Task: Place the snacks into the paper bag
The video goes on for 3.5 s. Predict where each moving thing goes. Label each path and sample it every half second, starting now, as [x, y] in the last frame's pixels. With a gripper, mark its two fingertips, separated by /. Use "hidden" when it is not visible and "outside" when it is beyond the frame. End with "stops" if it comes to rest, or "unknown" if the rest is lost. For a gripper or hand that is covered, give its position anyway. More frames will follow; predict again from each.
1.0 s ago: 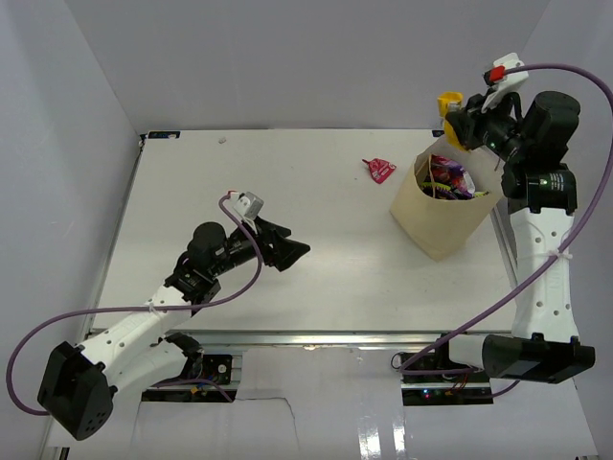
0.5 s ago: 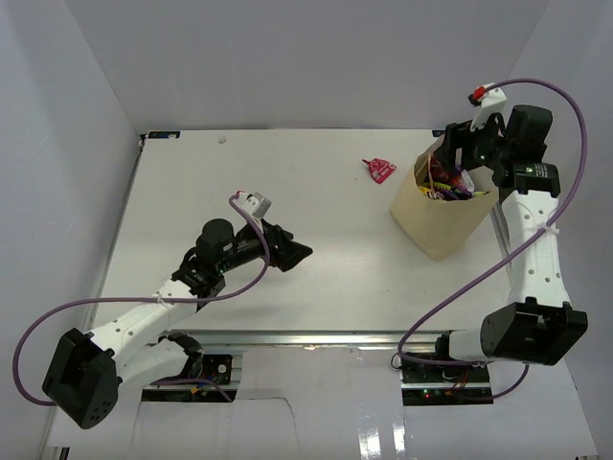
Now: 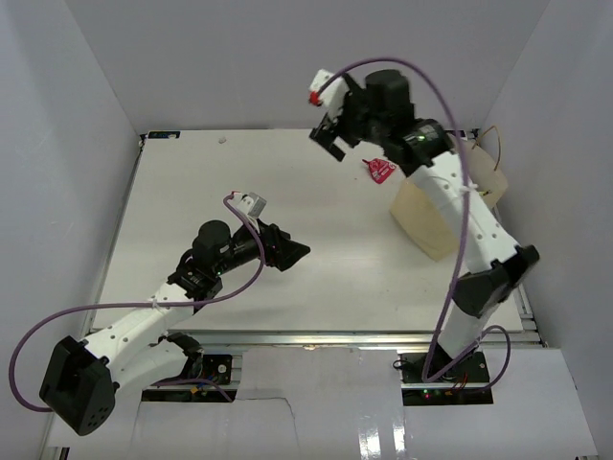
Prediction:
red snack packet: [379, 170] [379, 170] [379, 170] [379, 170] [375, 172] [348, 163] [430, 115] [443, 157]
robot's left gripper: [291, 235]/[309, 247] [280, 243]/[299, 252] [282, 249]/[302, 256] [283, 248]/[303, 254] [284, 246]/[304, 252] stops
robot's right gripper: [323, 139]/[342, 105] [349, 180]/[366, 157] [365, 179]/[381, 161] [372, 173]/[379, 167] [371, 173]/[371, 173] [344, 171]/[344, 171] [407, 106]/[407, 106] [445, 162]/[447, 162]

